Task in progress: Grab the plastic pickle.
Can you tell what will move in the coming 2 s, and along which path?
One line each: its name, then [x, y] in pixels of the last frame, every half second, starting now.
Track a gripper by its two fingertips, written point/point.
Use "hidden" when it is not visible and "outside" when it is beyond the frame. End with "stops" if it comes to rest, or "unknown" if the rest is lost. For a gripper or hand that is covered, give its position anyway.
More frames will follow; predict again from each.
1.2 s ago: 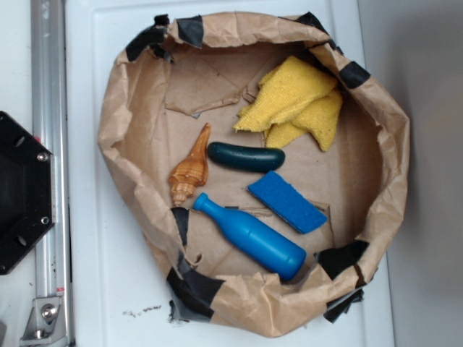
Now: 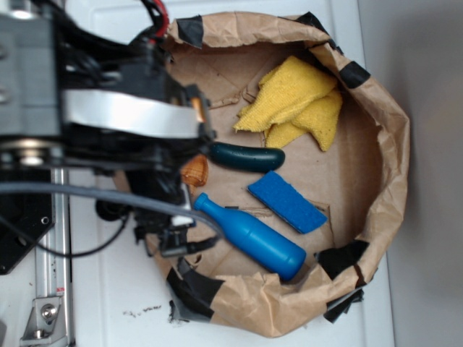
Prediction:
blue sponge: [287, 202] [287, 202] [298, 213] [319, 235] [320, 237]
blue plastic bottle: [255, 239] [255, 239] [249, 245] [241, 253] [253, 246]
black robot gripper: [174, 98]/[170, 170] [227, 98]/[213, 159] [255, 107]/[241, 159] [241, 126]/[239, 167] [223, 123]/[221, 152]

